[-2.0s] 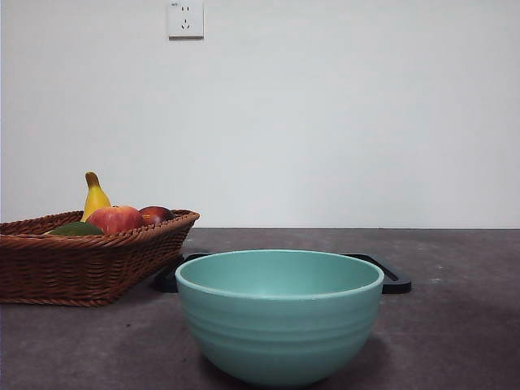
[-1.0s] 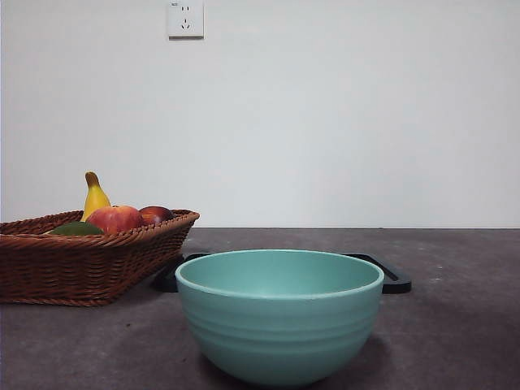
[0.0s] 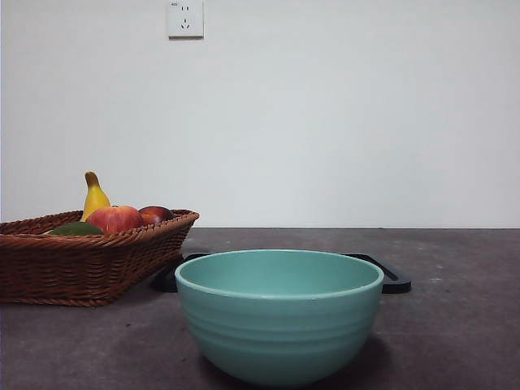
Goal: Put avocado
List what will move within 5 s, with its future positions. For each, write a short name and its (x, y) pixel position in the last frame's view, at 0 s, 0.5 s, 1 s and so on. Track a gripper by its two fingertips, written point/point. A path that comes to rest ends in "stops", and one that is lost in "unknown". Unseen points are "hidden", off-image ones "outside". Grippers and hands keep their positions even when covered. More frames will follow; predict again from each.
green avocado: (75, 241) (75, 241) (75, 241) (75, 241) (75, 241) (71, 242) (73, 221) (179, 93) (272, 247) (288, 305) (291, 304)
left gripper: outside outside outside (0, 99)/(46, 89) (24, 189)/(85, 182) (39, 246)/(99, 242) (55, 225)/(106, 228) (154, 106)/(215, 84) (249, 247)/(314, 245) (282, 298)/(341, 297) (279, 218)/(342, 203)

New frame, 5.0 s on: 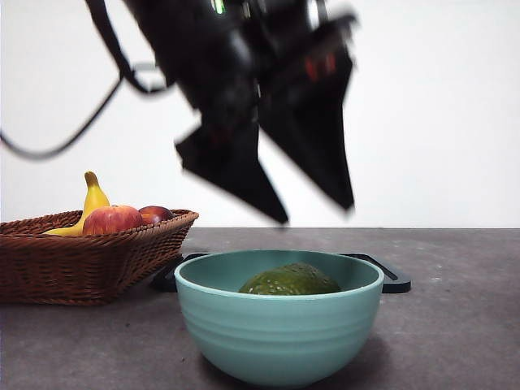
green avocado: (291, 304) (291, 304) (291, 304) (291, 304) (284, 279) (267, 218) (271, 209) (277, 234) (276, 242) stops
teal bowl: (279, 317) (279, 317) (279, 317) (279, 317) (274, 290) (260, 226) (266, 213) (272, 237) (272, 246) stops
left gripper: (285, 223)/(349, 209) (128, 92)/(174, 59) (89, 53)/(110, 0) (89, 53)/(110, 0) (90, 53)/(111, 0) (91, 52)/(111, 0) stops
right gripper: outside (454, 2)/(489, 11) (413, 95)/(459, 150) (328, 212)/(366, 233) (300, 257)/(320, 258) (297, 205)/(310, 207) (302, 202)/(310, 203) (303, 228)/(309, 229) (303, 193)/(319, 196) (358, 30)/(377, 42) outside

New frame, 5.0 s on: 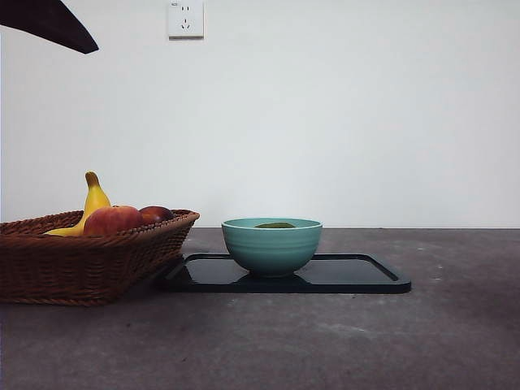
left gripper: (94, 51)/(114, 0) (99, 37)/(113, 1) (106, 12)/(113, 2) (106, 12)/(113, 2) outside outside outside outside outside outside outside

